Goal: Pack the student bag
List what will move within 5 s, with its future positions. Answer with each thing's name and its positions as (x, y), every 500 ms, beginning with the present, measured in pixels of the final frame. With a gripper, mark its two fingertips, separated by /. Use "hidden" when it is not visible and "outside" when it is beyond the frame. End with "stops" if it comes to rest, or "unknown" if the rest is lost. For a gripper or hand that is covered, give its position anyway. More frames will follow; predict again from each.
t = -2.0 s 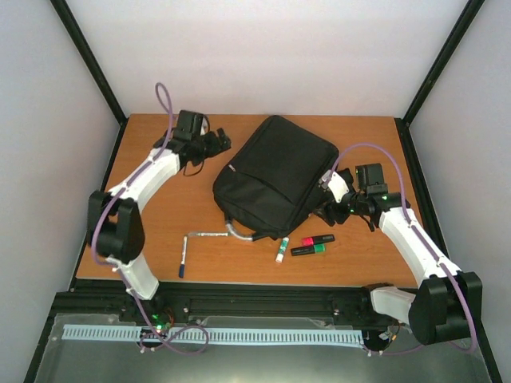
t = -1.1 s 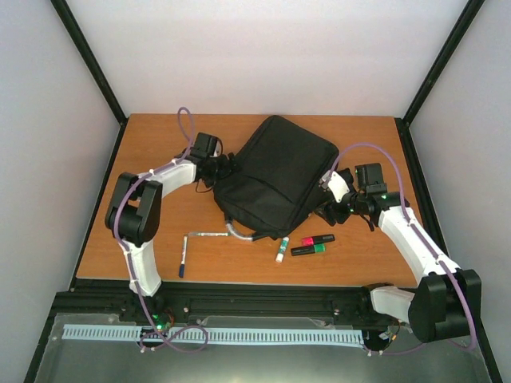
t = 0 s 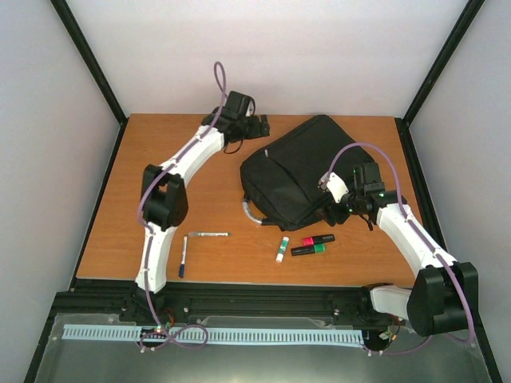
white and green glue stick: (282, 250) (282, 250) (282, 250) (282, 250) (281, 250) (279, 248) (276, 247) hidden (273, 209) (272, 210) (270, 200)
robot's left gripper: (243, 132)/(268, 128) (241, 167)/(265, 167) (258, 233)/(276, 242) (267, 245)/(284, 255) (270, 246)/(286, 255) (269, 246)/(281, 253) (268, 249)/(272, 252) (260, 241)/(265, 244) (269, 216)/(274, 218) (268, 217)/(272, 218) (265, 210)/(270, 210)
robot's right gripper: (316, 213)/(330, 198) (318, 212)/(333, 198) (324, 206)/(341, 192) (324, 204)/(342, 191) (325, 204)/(343, 191) (326, 204)/(344, 191) (326, 204)/(344, 191) (329, 184)/(343, 174) (295, 181)/(306, 169) (293, 178)/(302, 168) (296, 171)/(296, 171)

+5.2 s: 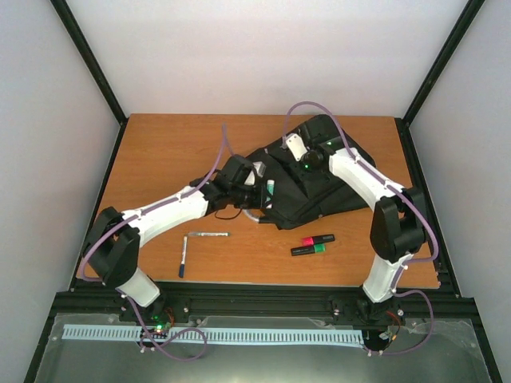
black backpack: (309, 174) (308, 179) (306, 183) (304, 184) (303, 184) (300, 186) stops
white and green glue stick: (270, 194) (285, 192) (293, 185) hidden hidden hidden hidden hidden hidden hidden hidden
white pen with blue cap: (184, 257) (184, 257) (184, 257) (184, 257) (184, 257) (184, 257) (184, 257) (184, 257) (185, 257) (193, 256) (201, 254)
robot's left gripper: (269, 200)/(273, 200) (286, 195)/(290, 195) (292, 191)/(296, 190) (297, 188)/(303, 187) (289, 187)/(295, 186) (270, 207)/(282, 207) (234, 226)/(250, 228) (197, 241)/(219, 241) (179, 251)/(205, 248) (190, 253)/(209, 250) (200, 257)/(208, 255)
robot's right gripper: (296, 169)/(296, 169) (296, 169)/(296, 169) (293, 174)/(294, 173) (294, 173)/(294, 173) (296, 174)/(296, 174) (293, 184)/(293, 183) stops

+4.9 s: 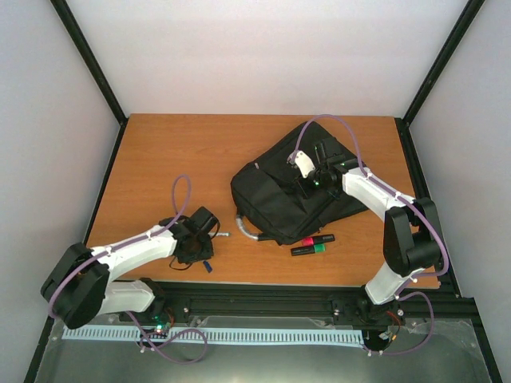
white pen with blue cap: (200, 255) (207, 256) (217, 258) (227, 255) (237, 242) (255, 224) (285, 204) (295, 203) (300, 201) stops
robot's left gripper: (199, 256)/(207, 254) (207, 260)/(211, 259) (220, 263)/(222, 263) (219, 260)/(225, 261) (217, 261)/(219, 262) (254, 226)/(256, 227) (280, 207)/(281, 207) (296, 196)/(304, 197) (290, 213)/(300, 215) (287, 226)/(290, 226) (296, 210)/(296, 210)

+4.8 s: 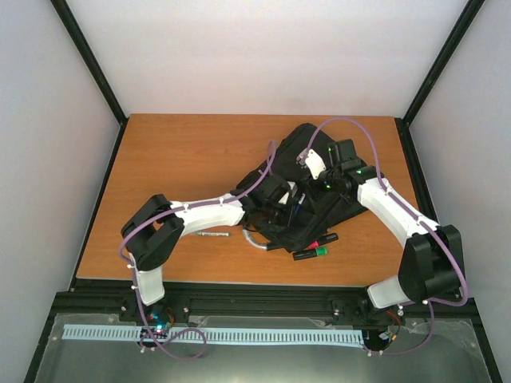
silver pen: (210, 234) (210, 234) (210, 234) (210, 234) (210, 234) (210, 233) (210, 231) (217, 216) (221, 231) (225, 246) hidden
robot's left gripper: (294, 218)/(294, 218) (300, 195)/(300, 195) (305, 194)/(305, 194) (289, 199)/(291, 199) (238, 216)/(244, 216) (206, 227)/(220, 222) (207, 234)/(220, 229) (217, 224)/(222, 223) (220, 238)/(223, 238) (217, 256)/(228, 258) (217, 264)/(220, 264)

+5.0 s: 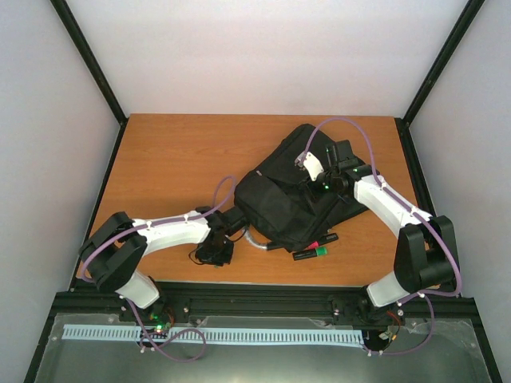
silver pen: hidden hidden (254, 212) (280, 208) (291, 206) (291, 203) (295, 198) (300, 200) (304, 200) (307, 197) hidden
robot's left gripper: (217, 264)/(219, 264) (220, 243)/(223, 243) (250, 229)/(253, 230) (280, 224)/(282, 225) (283, 221)/(285, 222) (284, 222)/(286, 223) (288, 208)/(292, 208) (275, 212)/(282, 213) (280, 219)/(280, 219) (301, 203)/(301, 203) (312, 194)/(312, 194)

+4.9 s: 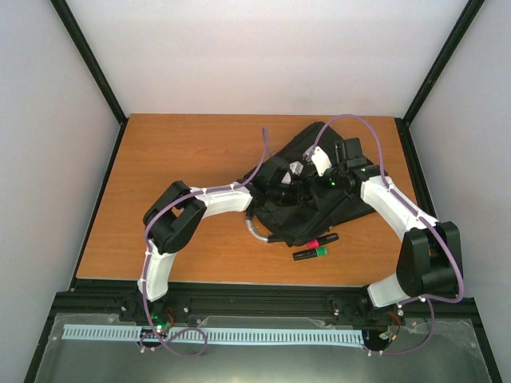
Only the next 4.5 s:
black highlighter with green cap: (310, 253) (310, 253) (310, 253) (310, 253) (310, 253) (310, 253) (309, 253) (301, 254) (277, 259) (270, 260)
robot's left gripper: (310, 196)/(310, 196) (310, 193)/(311, 193) (281, 208)/(286, 208) (266, 243)/(268, 244) (277, 238)/(288, 248) (298, 251)/(307, 265) (298, 250)/(306, 262) (297, 252)/(301, 259) (257, 263)/(265, 272) (260, 258)/(268, 266)

